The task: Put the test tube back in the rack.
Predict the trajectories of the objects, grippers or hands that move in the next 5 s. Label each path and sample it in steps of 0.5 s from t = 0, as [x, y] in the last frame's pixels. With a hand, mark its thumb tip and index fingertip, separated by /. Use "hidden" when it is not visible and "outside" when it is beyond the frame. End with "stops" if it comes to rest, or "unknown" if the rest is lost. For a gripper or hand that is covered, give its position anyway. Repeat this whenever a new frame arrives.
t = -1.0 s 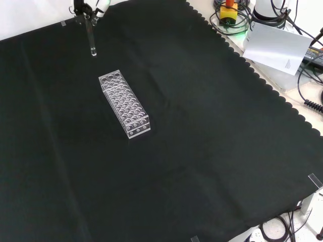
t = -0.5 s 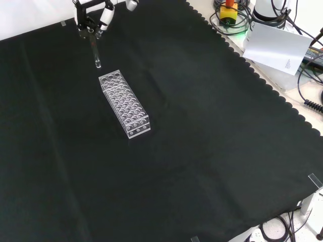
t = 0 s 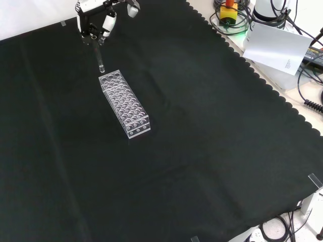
clear glass test tube: [98, 55] [99, 58] [99, 61] [99, 64] [98, 64] [99, 65] [100, 67] [101, 69] [102, 70] [103, 72] [104, 74]
black and white robot hand: [101, 42]/[93, 39] [101, 45]/[93, 43] [101, 49]/[93, 46] [100, 52]/[93, 49] [99, 50]/[92, 48] [101, 53]/[94, 50] [102, 55]/[95, 52] [103, 57]/[96, 54] [104, 57]/[97, 55] [105, 60]/[98, 57] [107, 63]/[100, 60]

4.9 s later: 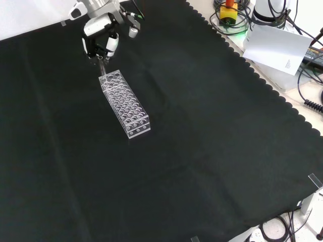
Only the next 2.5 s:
black and white robot hand: [106, 62]/[99, 59] [110, 67]/[103, 65] [111, 71]/[103, 68] [109, 71]/[99, 68] [107, 69]/[93, 66] [107, 68]/[89, 65]

